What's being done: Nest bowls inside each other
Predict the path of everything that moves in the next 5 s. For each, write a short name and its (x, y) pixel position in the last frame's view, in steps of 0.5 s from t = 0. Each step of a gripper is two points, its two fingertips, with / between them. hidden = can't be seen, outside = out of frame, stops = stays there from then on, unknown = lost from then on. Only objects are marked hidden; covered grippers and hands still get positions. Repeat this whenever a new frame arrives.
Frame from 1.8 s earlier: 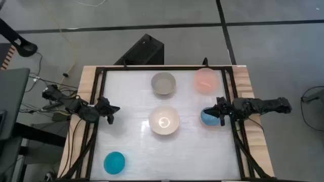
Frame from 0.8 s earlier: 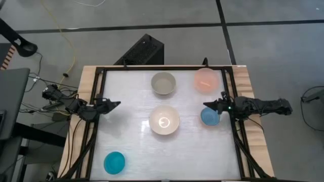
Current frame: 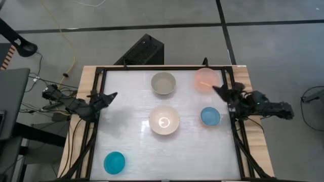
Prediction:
translucent pink bowl: (207, 81) (207, 81) (207, 81) (207, 81) (206, 81) (196, 82) (183, 89) (173, 103) (163, 117) stops
robot's left gripper: (117, 92)/(117, 92) (110, 84)/(110, 84) (111, 85)/(111, 85) (111, 86)/(111, 86) (112, 87)/(112, 87) (112, 86)/(112, 86) (111, 85)/(111, 85) (112, 86)/(112, 86) stops
robot's right gripper: (214, 87)/(214, 87) (208, 78)/(209, 75) (199, 82)/(201, 79) (201, 85)/(203, 82) (198, 91)/(199, 88) (190, 92)/(190, 92) (182, 92)/(182, 91) (169, 115)/(169, 115) (166, 129)/(166, 129) (163, 130)/(162, 126) (160, 102)/(161, 96)

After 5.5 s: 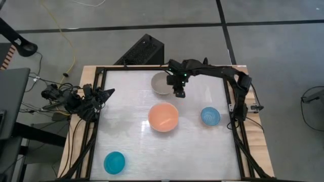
grey bowl: (164, 83) (164, 83) (170, 80) (165, 95) (162, 111) (163, 116) stops
robot's left gripper: (114, 89)/(114, 89) (114, 88)/(114, 88) (114, 88)/(114, 88) (114, 87)/(114, 87) (114, 87)/(114, 87) (115, 89)/(115, 89) (115, 90)/(115, 90) (116, 93)/(116, 93) (118, 98)/(118, 98) (122, 108)/(122, 108) (122, 110)/(122, 110)
robot's right gripper: (173, 93)/(173, 89) (172, 95)/(171, 91) (171, 89)/(171, 89) (164, 100)/(164, 100) (165, 127)/(165, 127) (162, 131)/(162, 128) (171, 124)/(172, 116) (186, 122)/(189, 115) (200, 125)/(205, 119) (204, 127)/(209, 123) (203, 129)/(205, 126)

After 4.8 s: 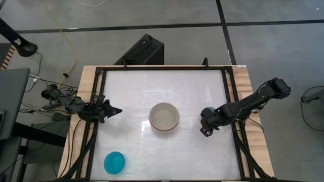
blue and orange bowl: (210, 116) (196, 117) (183, 103) (171, 107) hidden hidden (164, 116) stops
teal bowl: (114, 163) (114, 163) (114, 163) (114, 163) (114, 163) (114, 163) (114, 163) (115, 163) (122, 157) (148, 130) (162, 114)
robot's left gripper: (122, 110)/(122, 110) (122, 112)/(122, 112) (125, 118)/(125, 118) (127, 116)/(127, 116) (128, 115)/(128, 115) (127, 121)/(127, 121) (121, 143)/(121, 144) (115, 151)/(116, 154) (124, 155)/(124, 155) (150, 121)/(150, 121) (161, 109)/(161, 109)
robot's right gripper: (205, 128)/(209, 124) (192, 127)/(193, 127) (180, 110)/(180, 110) (167, 118)/(167, 118) (162, 127)/(162, 127) (161, 126)/(161, 125) (160, 120)/(161, 112) (171, 102)/(173, 95) (181, 98)/(183, 91) (184, 100)/(187, 94) (189, 103)/(191, 96)

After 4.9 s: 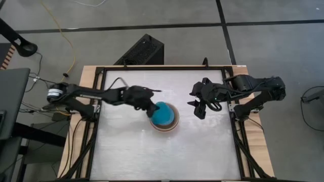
robot's left gripper: (159, 108)/(159, 108) (161, 109)/(161, 109) (161, 108)/(163, 110) (159, 103)/(164, 110) (157, 94)/(163, 102) (143, 87)/(149, 94) (138, 86)/(144, 92) (127, 79)/(132, 85) (120, 85)/(123, 90) (117, 88)/(120, 92) (116, 91)/(120, 94)
robot's right gripper: (188, 102)/(190, 95) (196, 101)/(199, 95) (202, 100)/(205, 93) (196, 111)/(198, 104) (182, 121)/(184, 117) (176, 120)/(176, 119) (168, 127)/(168, 127) (177, 114)/(177, 114) (193, 103)/(193, 103) (211, 95)/(211, 95) (215, 94)/(215, 94)

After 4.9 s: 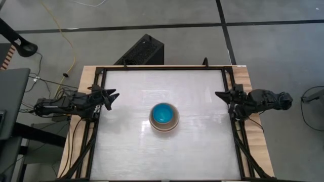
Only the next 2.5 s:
robot's left gripper: (116, 90)/(119, 93) (119, 94)/(122, 97) stops
robot's right gripper: (215, 94)/(215, 94) (213, 95)/(213, 95) (204, 104)/(204, 104) (204, 105)/(204, 105) (204, 107)/(204, 107) unknown

